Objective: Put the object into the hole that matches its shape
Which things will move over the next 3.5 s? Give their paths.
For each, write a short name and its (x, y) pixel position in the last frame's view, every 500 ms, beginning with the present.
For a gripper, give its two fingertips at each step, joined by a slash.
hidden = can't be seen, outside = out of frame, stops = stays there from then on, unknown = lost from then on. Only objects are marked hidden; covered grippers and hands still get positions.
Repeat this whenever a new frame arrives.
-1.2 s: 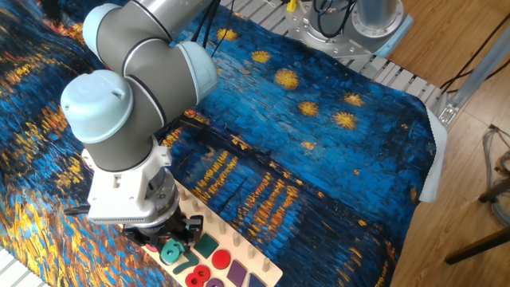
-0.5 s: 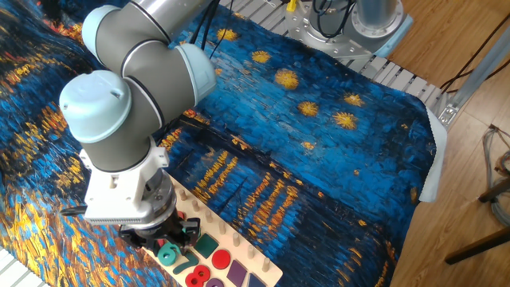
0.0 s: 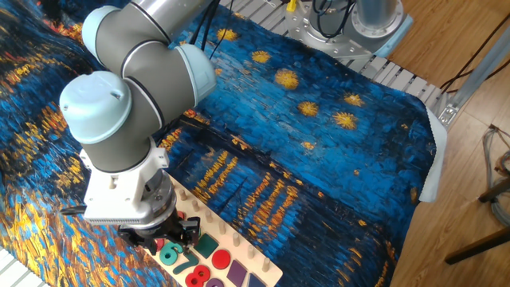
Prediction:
gripper: (188, 252)/(158, 252) (186, 249)/(161, 249) (168, 230)/(167, 230) (168, 198)/(167, 198) (175, 179)/(175, 179) (175, 176)/(175, 176) (186, 139)/(186, 139) (195, 134)/(194, 134)

